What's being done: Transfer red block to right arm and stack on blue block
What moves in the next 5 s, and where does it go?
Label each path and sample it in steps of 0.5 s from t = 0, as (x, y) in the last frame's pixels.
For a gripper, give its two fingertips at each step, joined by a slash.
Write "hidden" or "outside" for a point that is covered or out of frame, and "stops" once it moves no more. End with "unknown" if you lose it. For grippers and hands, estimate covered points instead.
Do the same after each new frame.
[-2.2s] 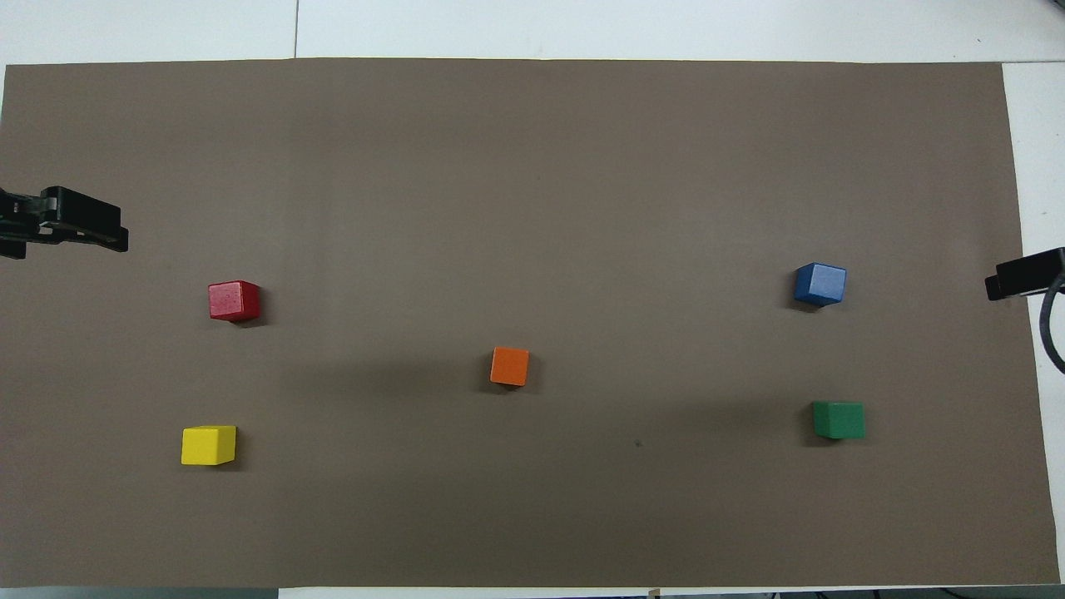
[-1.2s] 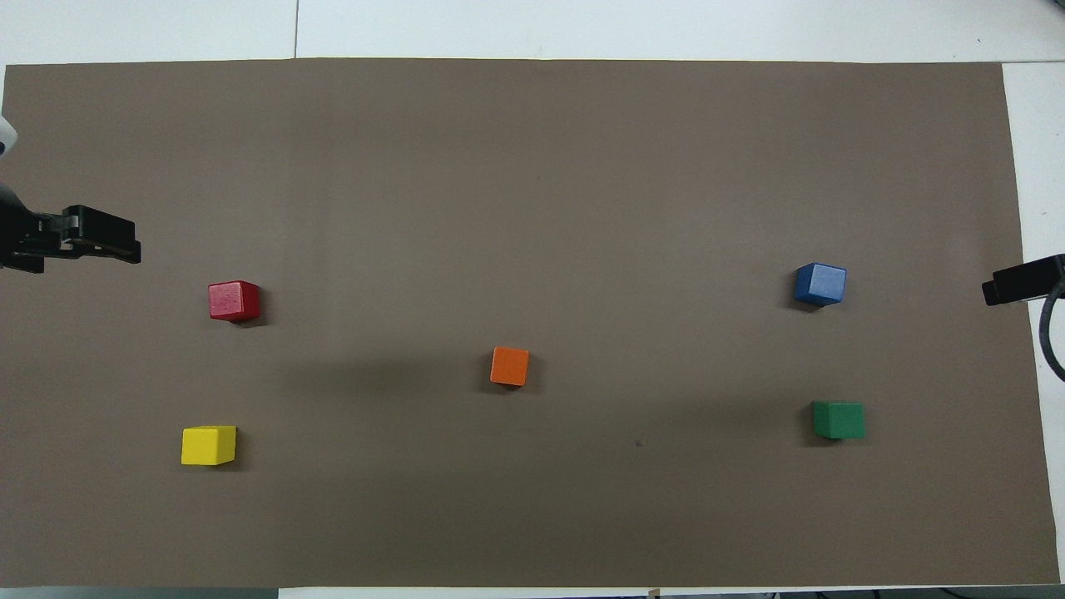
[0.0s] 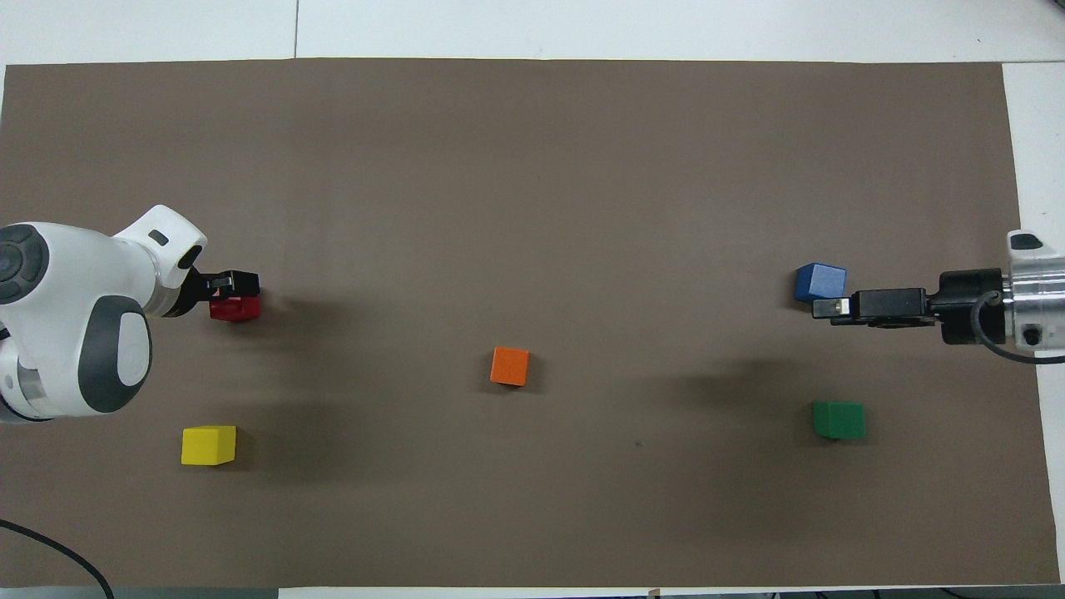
red block: (235, 301) (235, 301) (242, 307) (283, 335) (433, 368) (478, 391) (506, 410) (513, 416) (508, 416) (503, 413) (497, 408)
robot's left gripper: (249, 288)/(189, 296) (253, 301)/(212, 309) (257, 290)/(222, 308) (305, 310)/(270, 350) (450, 336)/(439, 393) (496, 361)/(499, 417) (507, 381)/(517, 436) (515, 389)/(525, 443) (513, 389)/(523, 443) (503, 385)/(513, 439) (503, 377)/(520, 469)
robot's right gripper: (824, 315)/(808, 309) (712, 323)/(717, 319) (585, 354)/(611, 357) (542, 382)/(597, 378) (538, 401)/(606, 392) (520, 415)/(592, 400) (499, 421)/(571, 405) (486, 422)/(559, 406) (467, 439)/(529, 425) (471, 431)/(514, 420) (458, 425)/(499, 414)

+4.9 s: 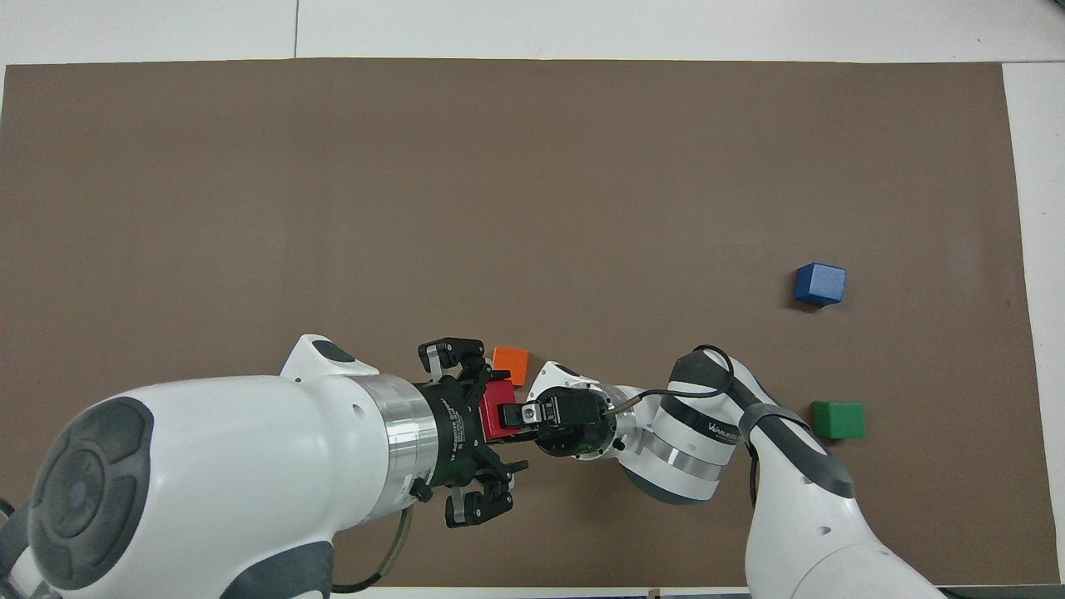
red block: (499, 409) (490, 403) (550, 361) (612, 321) (643, 276) (651, 256) (695, 259) (741, 261) (797, 267) (821, 279) (824, 293)
robot's left gripper: (502, 380)/(517, 456) (491, 370)/(507, 466) (371, 323)/(375, 423) (239, 289)/(208, 371) (139, 308)/(61, 355) (82, 275)/outside (75, 270)/outside (78, 270)/outside (87, 271)/outside (114, 270)/(26, 300) (130, 261)/(44, 289)
robot's right gripper: (461, 428)/(502, 417) (457, 420)/(497, 409) (531, 376)/(571, 362) (606, 336)/(643, 317) (624, 291)/(647, 268) (638, 280)/(645, 257) (672, 281)/(659, 264) (741, 277)/(708, 269) (834, 272)/(788, 271) (843, 282)/(799, 280) (856, 300)/(816, 298)

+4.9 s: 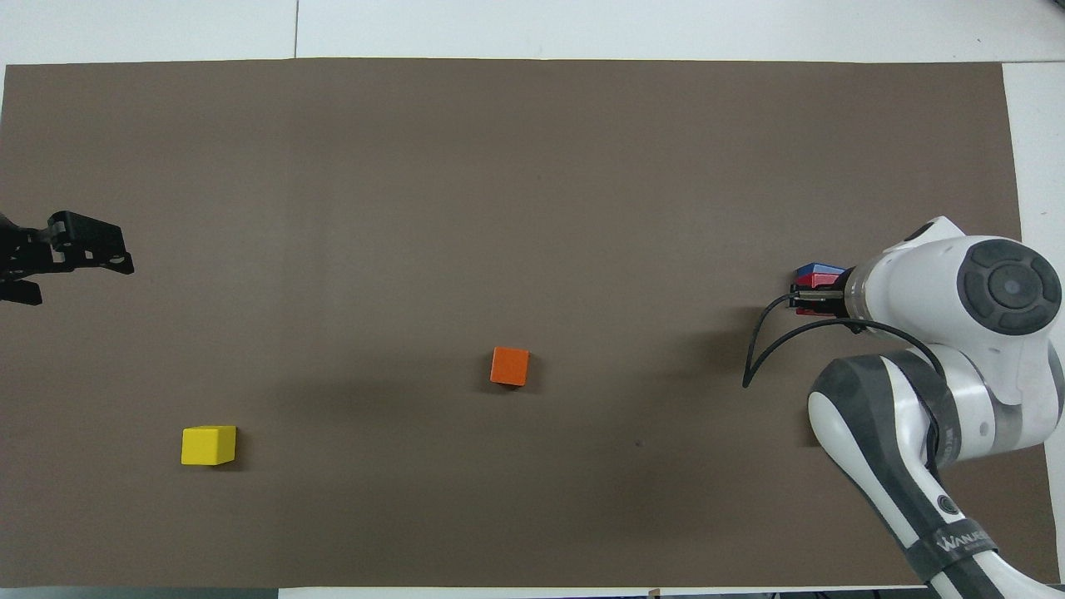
red block: (822, 295) (830, 288) (839, 282) (847, 276) (841, 277) stops
robot's left gripper: (123, 262)/(36, 292) (128, 271)/(40, 299) (128, 273)/(39, 298) (131, 273)/(41, 296) (137, 271)/(47, 281) stops
robot's right gripper: (843, 301)/(803, 299) (875, 298)/(836, 294) (861, 288)/(823, 283) (863, 283)/(825, 277) (856, 287)/(820, 280) (866, 287)/(814, 276) (890, 277)/(824, 266) (975, 241)/(891, 237) (1034, 281)/(940, 280) outside/(975, 298) outside/(992, 280)

